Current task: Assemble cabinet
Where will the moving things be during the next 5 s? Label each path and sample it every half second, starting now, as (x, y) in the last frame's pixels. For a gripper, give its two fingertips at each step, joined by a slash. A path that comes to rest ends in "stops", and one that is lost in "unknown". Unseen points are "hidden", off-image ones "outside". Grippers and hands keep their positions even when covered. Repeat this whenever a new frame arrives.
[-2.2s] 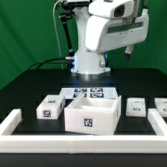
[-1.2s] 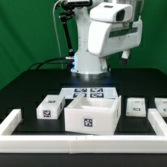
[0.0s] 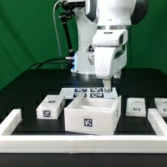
white cabinet body: (93, 115) (93, 115) (93, 115) (93, 114) (93, 112) (95, 114) (101, 120) (109, 121) (122, 123) (134, 123) (134, 123)
gripper: (109, 92)/(116, 85) (106, 105)/(114, 96) (107, 110)/(114, 101) (110, 107)/(111, 104) (110, 106)/(111, 105) (109, 106)/(110, 106) (113, 111)/(113, 111) (117, 112)/(117, 112) (134, 115)/(134, 114) (138, 116)/(137, 114) (139, 117)/(135, 107)

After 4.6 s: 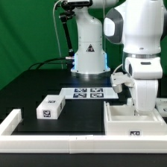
white cabinet door: (164, 107) (164, 107) (164, 107) (164, 107) (164, 107) (164, 108) (165, 109) (163, 104) (153, 99) (141, 97) (138, 97)
gripper: (138, 117)/(136, 113) (138, 116)/(134, 104) (141, 95)/(139, 87) (161, 99)/(160, 92) (163, 110)/(161, 100) (166, 110)/(165, 102) (166, 106)/(165, 105) (166, 106)/(165, 105) (153, 94)/(153, 93) (139, 95)/(139, 94) (136, 94)/(136, 93)

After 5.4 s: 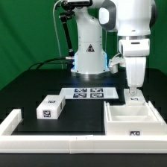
white cabinet door: (134, 97) (135, 96) (135, 96) (135, 96) (135, 96) (135, 96) (134, 96) (135, 96) (135, 97) (137, 100) (138, 103)
gripper: (133, 94)/(133, 93) (134, 93)/(133, 93) (133, 93)/(133, 92) (133, 93)/(133, 93) (133, 93)/(133, 92) (133, 93)/(133, 92) (134, 92)/(133, 91) (133, 92)/(133, 91) (134, 93)/(134, 93) (135, 95)/(134, 94) (137, 102)/(136, 101)

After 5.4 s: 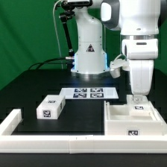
white cabinet door: (139, 105) (140, 110) (141, 113) stops
gripper: (136, 102)/(136, 101) (138, 107)/(138, 106) (139, 110)/(138, 109) (138, 109)/(137, 105) (136, 90)/(136, 83) (135, 89)/(138, 81) (135, 94)/(138, 86) (138, 102)/(140, 93) (136, 107)/(139, 97) (137, 106)/(139, 99) (137, 103)/(137, 102)

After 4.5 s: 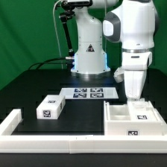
white cabinet door: (136, 107) (135, 107) (135, 102) (127, 97) (120, 94) (117, 94) (117, 95) (117, 95) (117, 96) (117, 98) (117, 100)
gripper: (137, 106)/(139, 99) (137, 103)/(137, 102) (137, 99)/(137, 98) (130, 89)/(130, 89) (122, 90)/(122, 89) (118, 90)/(118, 90) (117, 91)/(117, 90) (118, 92)/(118, 91) (117, 92)/(117, 92) (117, 94)/(117, 93) (116, 95)/(116, 95)

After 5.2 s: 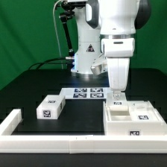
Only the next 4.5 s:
white cabinet door: (117, 101) (118, 104) (119, 108) (120, 112) stops
gripper: (116, 98)/(116, 97) (117, 101)/(117, 100) (118, 105)/(117, 104) (119, 110)/(119, 109) (120, 111)/(119, 109) (117, 114)/(116, 103) (110, 98)/(116, 89) (111, 95)/(122, 88) (109, 95)/(133, 90) (111, 94)/(141, 91)

